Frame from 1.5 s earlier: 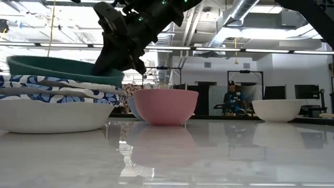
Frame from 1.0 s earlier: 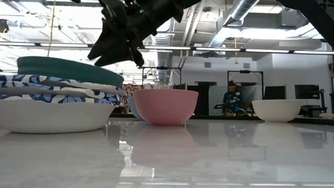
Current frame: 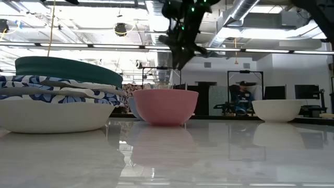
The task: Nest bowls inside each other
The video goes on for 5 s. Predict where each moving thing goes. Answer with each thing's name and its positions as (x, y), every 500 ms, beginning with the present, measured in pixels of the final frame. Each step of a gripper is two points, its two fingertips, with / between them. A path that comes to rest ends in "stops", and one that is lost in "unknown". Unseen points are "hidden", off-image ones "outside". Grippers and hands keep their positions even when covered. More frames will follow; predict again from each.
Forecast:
blue bowl: (152, 108) (152, 107) (152, 106) (151, 105) (130, 76) (108, 48) (92, 32) (84, 38) (79, 48) (75, 61) (71, 75)
robot's right gripper: (172, 69)/(177, 70) (162, 93)/(172, 95) (165, 97)/(174, 98) (166, 110)/(171, 110) (165, 97)/(165, 98) (137, 55)/(138, 55) (108, 59)/(108, 59) (105, 62)/(105, 62) (104, 61)/(104, 61) (101, 67)/(102, 69) (94, 55)/(101, 65)

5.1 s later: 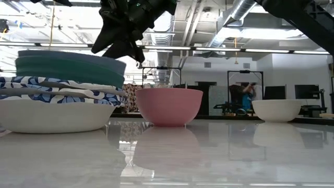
pink bowl: (169, 107) (169, 107) (169, 107) (169, 107) (169, 107) (170, 106) (172, 106) (174, 106) (132, 74) (91, 41) (77, 35)
robot's left gripper: (73, 5)/outside (73, 5)/outside (74, 4)/outside outside outside outside outside outside outside (76, 1)/outside (75, 3)/outside
robot's right gripper: (94, 51)/(101, 61) (95, 42)/(102, 53) (119, 43)/(125, 49) (166, 34)/(171, 37) (191, 40)/(195, 44) (183, 77)/(189, 80) (183, 95)/(189, 97) (185, 106)/(185, 106) (147, 51)/(147, 51) (106, 44)/(106, 45) (105, 60)/(106, 61)

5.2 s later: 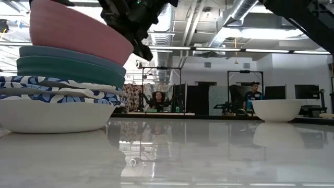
pink bowl: (78, 40) (74, 70) (74, 70) (74, 70) (74, 70) (74, 66) (74, 63) stops
cream white bowl: (277, 110) (277, 110) (277, 110) (277, 110) (277, 110) (277, 110) (277, 110) (277, 110) (277, 110) (277, 110) (263, 104)
robot's left gripper: (75, 4)/outside (75, 4)/outside (74, 6)/outside (74, 7)/outside (73, 9)/outside stops
robot's right gripper: (104, 62)/(106, 64) (102, 58)/(108, 65) (104, 41)/(112, 51) (114, 41)/(116, 45) (113, 46)/(114, 47) (117, 48)/(117, 49) (208, 54)/(210, 54) (247, 87)/(256, 86) (246, 98)/(256, 96) (252, 103)/(261, 100) (259, 113)/(259, 112)

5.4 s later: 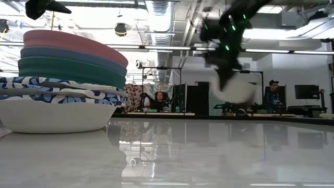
cream white bowl: (233, 90) (181, 52) (128, 14) (82, 10) (83, 22) (85, 31) (81, 34) (79, 36) (77, 39) stops
robot's right gripper: (218, 91)/(218, 91) (164, 29)/(164, 29) outside (103, 16)/(103, 15) (114, 35)/(114, 35) (121, 53)/(121, 53) (118, 58)/(113, 56) (110, 53)/(106, 51) (112, 51)/(102, 48) (114, 50)/(100, 46) (113, 34)/(104, 36)

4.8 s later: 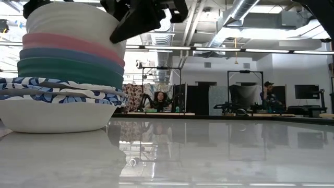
cream white bowl: (75, 36) (77, 42) (78, 45) (78, 45) (78, 45) (78, 45) (78, 45) (78, 48) (77, 54) stops
robot's left gripper: (71, 15)/(74, 3) (71, 15)/(74, 3) (71, 14)/(73, 2) (71, 14)/(73, 1) (71, 14)/(73, 2) (72, 13)/(75, 1) (72, 13)/(75, 1) (72, 13)/(75, 1) (72, 13)/(75, 1) (71, 9)/outside (75, 10)/outside
robot's right gripper: (113, 40)/(102, 39) (115, 31)/(106, 35) (115, 9)/(105, 20) outside outside outside (114, 4)/(114, 4) (103, 26)/(103, 26) (100, 30)/(100, 30) (127, 2)/(127, 3) outside/(249, 1)

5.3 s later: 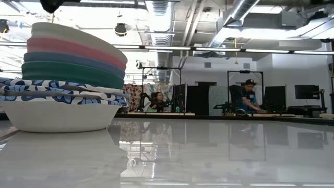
orange bowl: hidden hidden hidden hidden hidden hidden hidden (255, 30) (186, 18) (104, 13) (84, 25)
robot's left gripper: (80, 1)/outside outside (91, 5)/outside (95, 5)/outside (95, 5)/outside (95, 5)/outside (95, 5)/outside outside (69, 3)/outside (67, 8)/outside (67, 8)/outside
robot's right gripper: outside outside outside outside outside outside outside (321, 76)/(320, 77) (180, 22)/(181, 23) (121, 27)/(121, 28) (118, 47)/(119, 47)

